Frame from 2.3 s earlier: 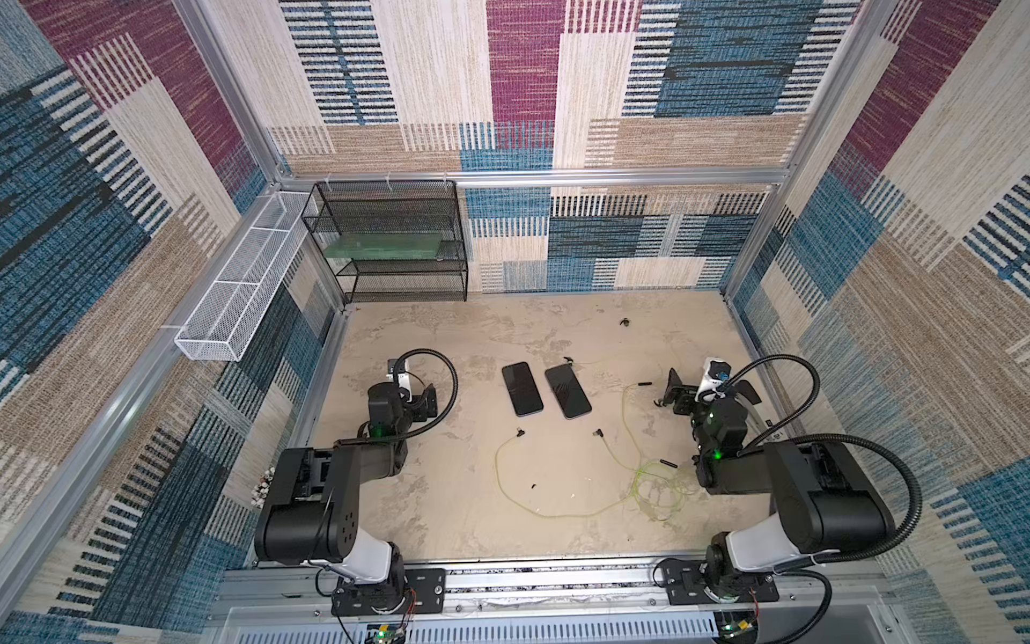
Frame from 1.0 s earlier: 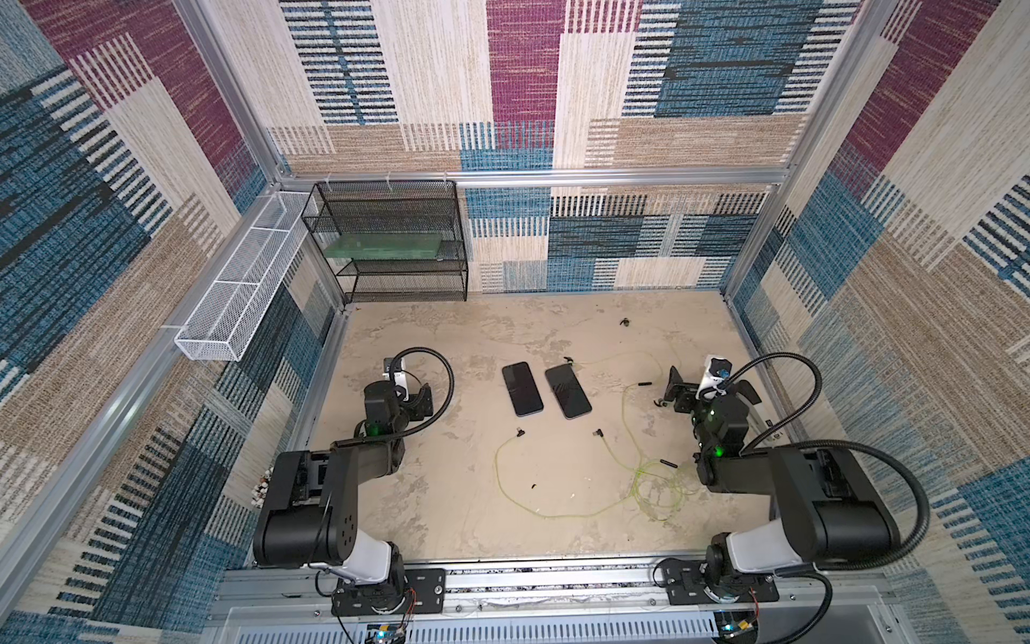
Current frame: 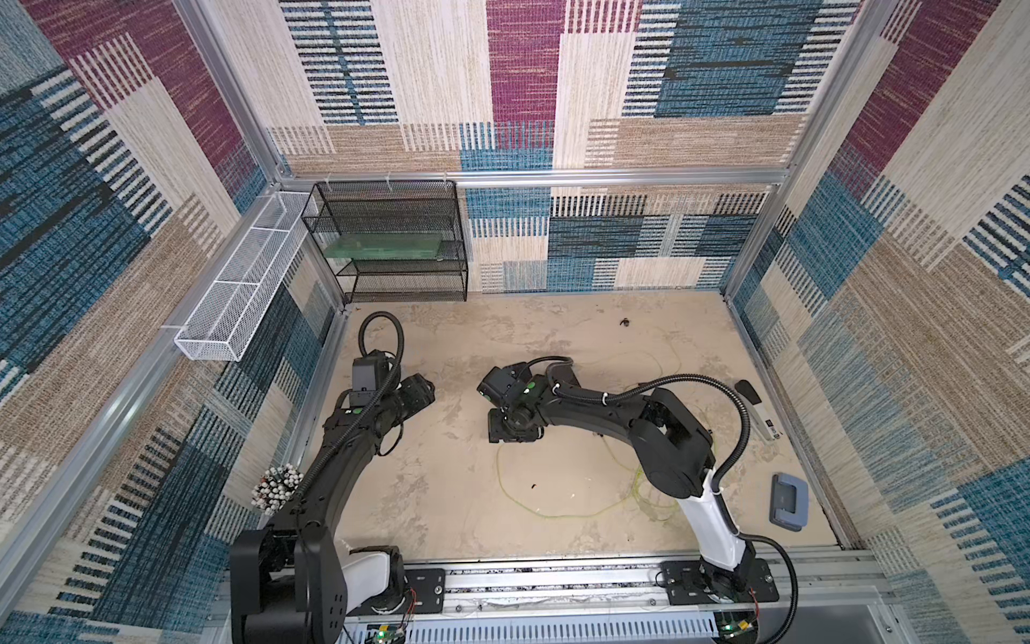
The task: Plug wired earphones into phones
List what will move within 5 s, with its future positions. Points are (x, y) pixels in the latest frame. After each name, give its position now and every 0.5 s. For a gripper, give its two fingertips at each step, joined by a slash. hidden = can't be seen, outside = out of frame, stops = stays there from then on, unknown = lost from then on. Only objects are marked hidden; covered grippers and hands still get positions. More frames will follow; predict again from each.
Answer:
left gripper: (418, 377)/(433, 393) (446, 401)/(458, 417) (470, 418)/(482, 433) (490, 424)/(504, 436) (509, 430)/(527, 439) (518, 431)/(533, 438) (523, 431)/(535, 436) (528, 430)/(537, 434) (522, 430)/(536, 433) (516, 435)/(533, 441) (521, 439)/(535, 445)
right gripper: (494, 438)/(528, 438) (516, 441)/(537, 439) (537, 441)/(549, 439) (555, 438)/(566, 436) (573, 434)/(582, 434) (582, 430)/(590, 429) (589, 426)/(594, 424) (596, 423)/(599, 420) (579, 421)/(583, 418) (583, 417)/(587, 414) (598, 416)/(601, 413)

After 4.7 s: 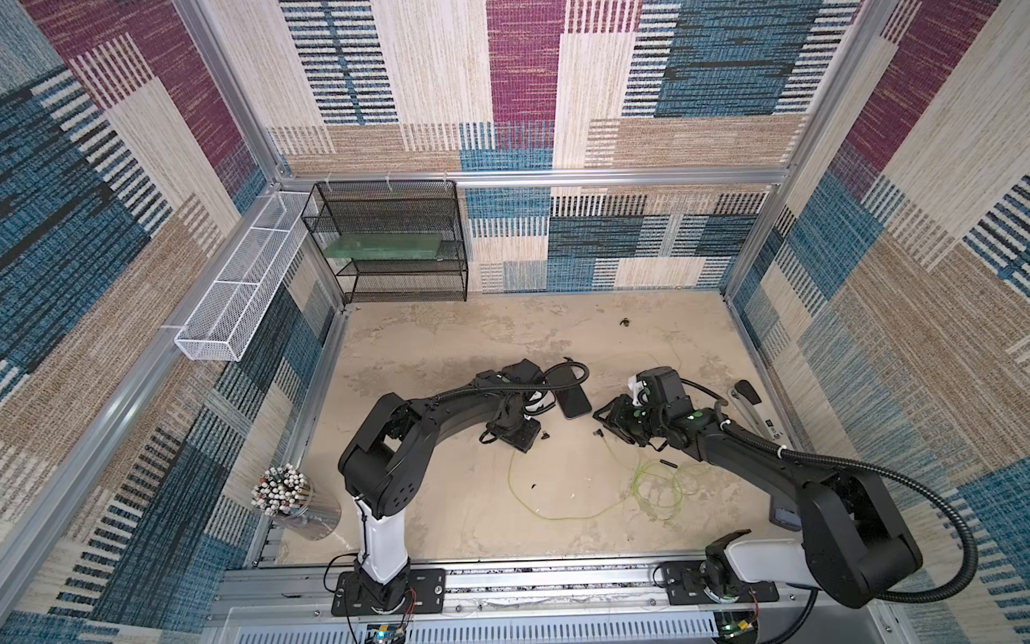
left gripper: (515, 438)/(531, 446) (525, 440)/(538, 444) (540, 447)/(544, 447) (545, 444)/(549, 444) (546, 436)/(549, 437) (543, 428)/(546, 430) (540, 420)/(542, 423) (542, 411)/(543, 415) (546, 402)/(546, 405) (549, 394)/(549, 398) (550, 394)/(550, 398)
right gripper: (592, 415)/(595, 412) (602, 417)/(605, 414) (603, 425)/(608, 419) (581, 430)/(587, 422) (562, 423)/(568, 417) (563, 419)/(568, 411) (564, 415)/(568, 406) (562, 411)/(565, 401) (557, 406)/(560, 397) (554, 402)/(555, 393) (552, 399)/(552, 394)

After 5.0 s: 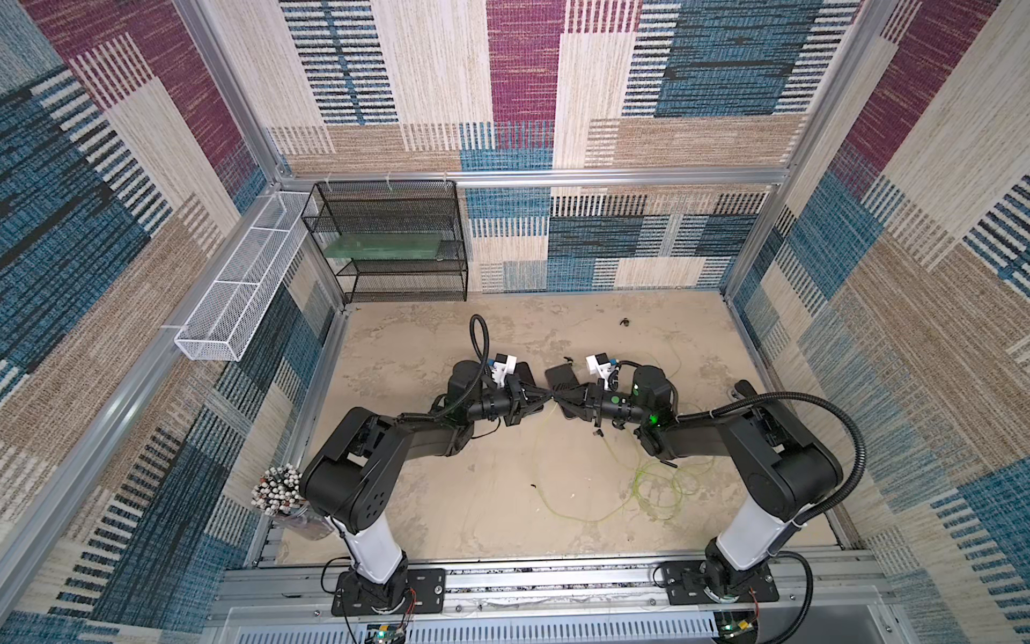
left gripper: (550, 394)/(550, 398) (550, 394)/(550, 398) (552, 394)/(552, 398) (552, 394)/(552, 399) (543, 382)/(541, 400) (523, 355)/(507, 379) (541, 366)/(493, 381) (542, 376)/(496, 389) (535, 384)/(497, 393) (529, 386)/(497, 396) (526, 378)/(496, 392)
right gripper: (552, 399)/(552, 394) (550, 398)/(550, 394) (554, 399)/(554, 396) (555, 399)/(555, 396) (560, 396)/(560, 393) (580, 389)/(580, 385) (591, 405)/(591, 402) (596, 408)/(596, 405) (595, 408)/(595, 405) (591, 405)/(591, 402) (570, 404)/(570, 401)

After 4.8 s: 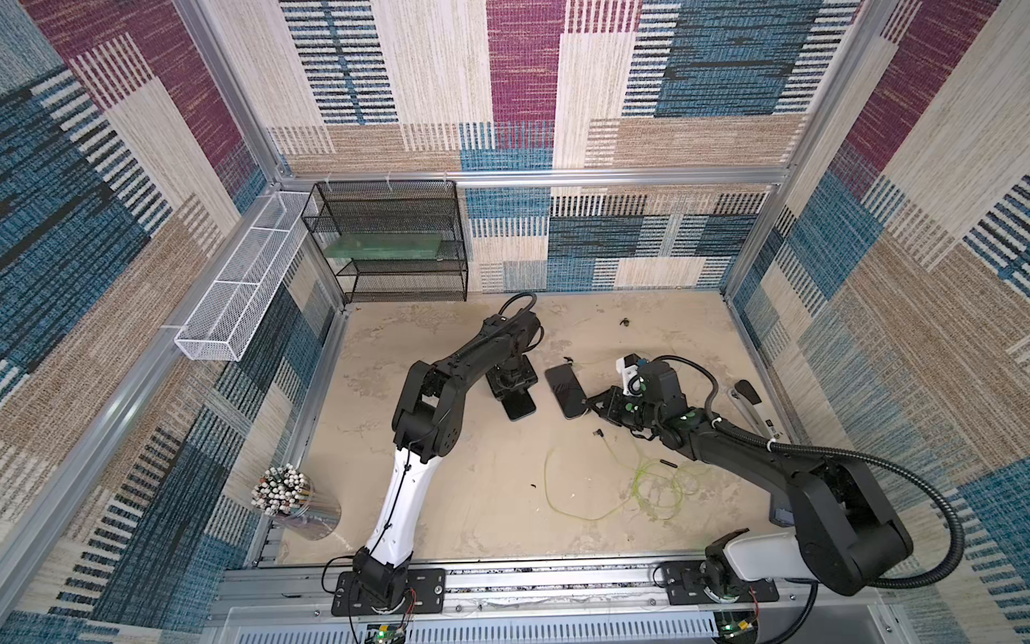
black smartphone: (513, 393) (510, 380) (517, 378) (520, 377) (523, 375) (523, 376) (527, 379) (532, 379) (537, 378) (523, 374) (483, 371)
left gripper: (528, 385)/(497, 396) (523, 369)/(494, 385) (525, 364)/(502, 386) (527, 361)/(507, 386) (530, 359)/(510, 386) (530, 360)/(510, 388) (531, 362)/(513, 390) (534, 361)/(518, 390) (537, 359)/(522, 389) (524, 357)/(511, 387) (485, 353)/(472, 384)
right gripper: (586, 402)/(586, 399) (546, 407)/(546, 404) (546, 396)/(546, 393) (550, 393)/(550, 390) (554, 391)/(554, 388) (552, 391)/(552, 388) (554, 392)/(554, 389) (558, 391)/(558, 388) (563, 391)/(565, 385) (569, 403)/(576, 385) (564, 425)/(576, 419)

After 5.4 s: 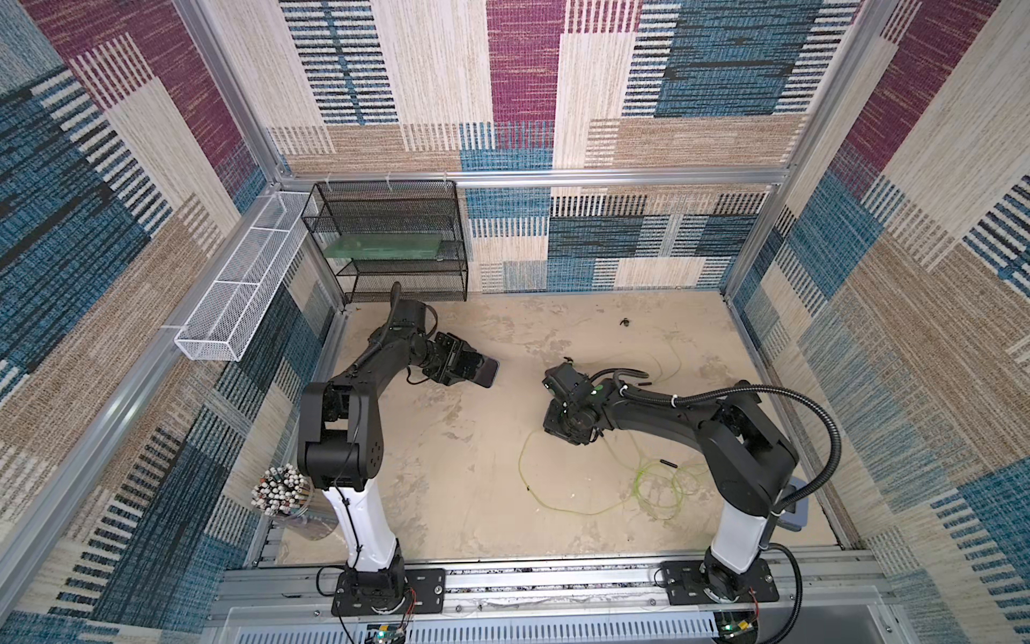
black smartphone: (472, 365) (468, 364) (470, 364) (473, 363) (474, 364) (475, 367) (476, 374) (471, 388) (462, 404) stops
left gripper: (473, 349)/(459, 378) (470, 348)/(455, 377) (471, 347)/(457, 377) (473, 345)/(460, 376) (474, 346)/(461, 377) (476, 351)/(462, 380) (478, 359)/(462, 386) (477, 374)/(456, 397) (472, 391)/(446, 409) (476, 375)/(433, 402) (488, 368)/(456, 390)
right gripper: (549, 430)/(570, 440) (555, 425)/(571, 431) (557, 417)/(571, 421) (555, 418)/(575, 425) (552, 421)/(568, 427) (548, 415)/(560, 419) (547, 408)/(566, 415) (535, 408)/(559, 416) (515, 412)/(538, 417) stops

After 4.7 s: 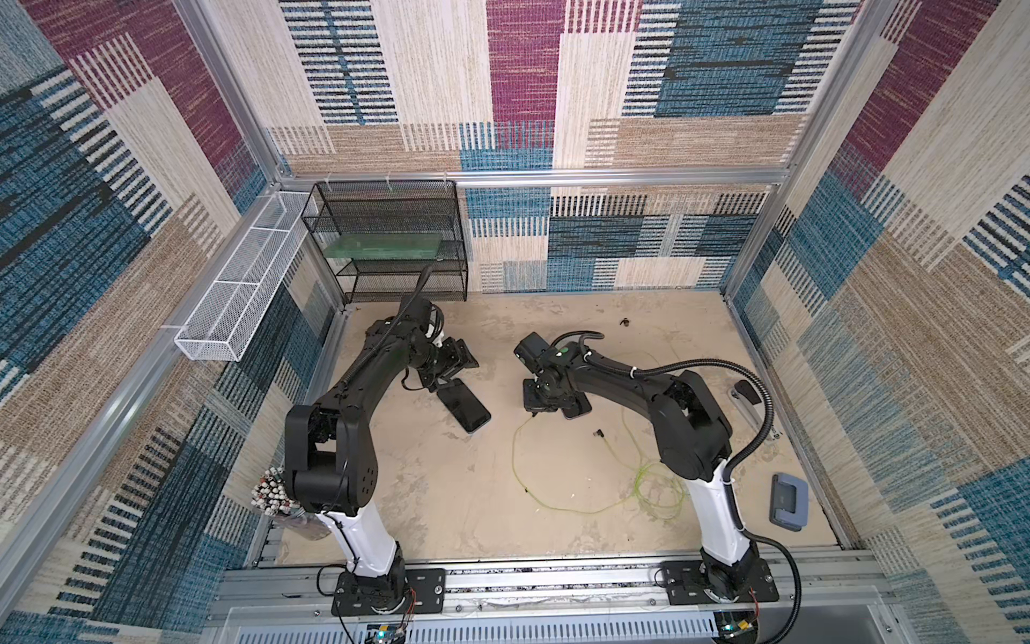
left gripper: (478, 364)/(443, 388) (494, 370)/(465, 391) (488, 372)/(457, 391) (513, 383)/(497, 402) (521, 382)/(512, 398) (523, 389)/(520, 396) (525, 394)/(524, 395) (529, 389)/(529, 391) (537, 375)/(537, 378) (544, 372)/(544, 375) (546, 373)/(546, 376)
right gripper: (528, 409)/(549, 411) (517, 417)/(539, 420) (523, 419)/(531, 420) (533, 415)/(538, 417) (526, 411)/(530, 412) (521, 407)/(525, 407) (524, 404)/(529, 401) (538, 397)/(544, 385) (538, 382)/(546, 373) stops

